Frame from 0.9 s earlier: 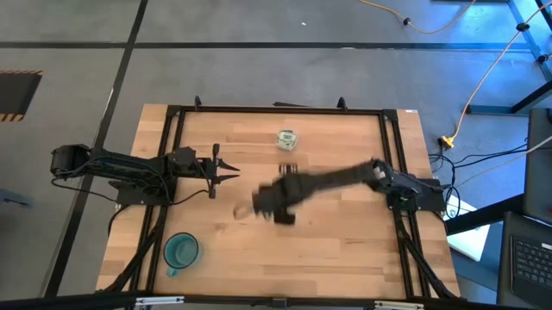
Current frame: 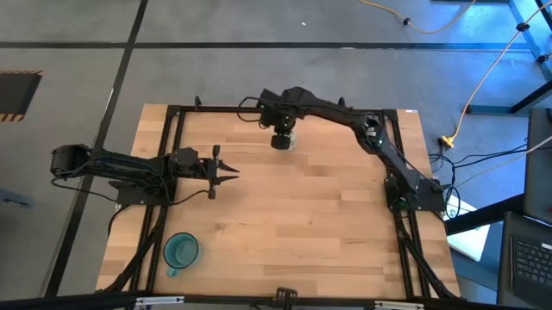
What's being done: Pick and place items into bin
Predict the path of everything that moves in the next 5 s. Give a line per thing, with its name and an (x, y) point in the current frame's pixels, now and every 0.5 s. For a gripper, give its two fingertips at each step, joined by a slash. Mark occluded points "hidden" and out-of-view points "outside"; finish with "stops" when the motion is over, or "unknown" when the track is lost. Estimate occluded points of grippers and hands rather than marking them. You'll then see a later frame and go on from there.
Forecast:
robot's left gripper: (240, 173)/(240, 176) (240, 173)/(240, 176) (240, 173)/(240, 176) (240, 173)/(240, 176) (240, 169)/(240, 173) (230, 158)/(231, 161) (220, 153)/(220, 156) (214, 149)/(214, 152) stops
robot's right gripper: (281, 131)/(281, 131) (284, 137)/(284, 137) (287, 135)/(287, 135) (285, 141)/(286, 136) (279, 132)/(281, 126) (273, 132)/(275, 126) (265, 128)/(267, 122) (298, 135)/(300, 128) (333, 145)/(336, 139) (345, 149)/(348, 143) (349, 151)/(352, 145)

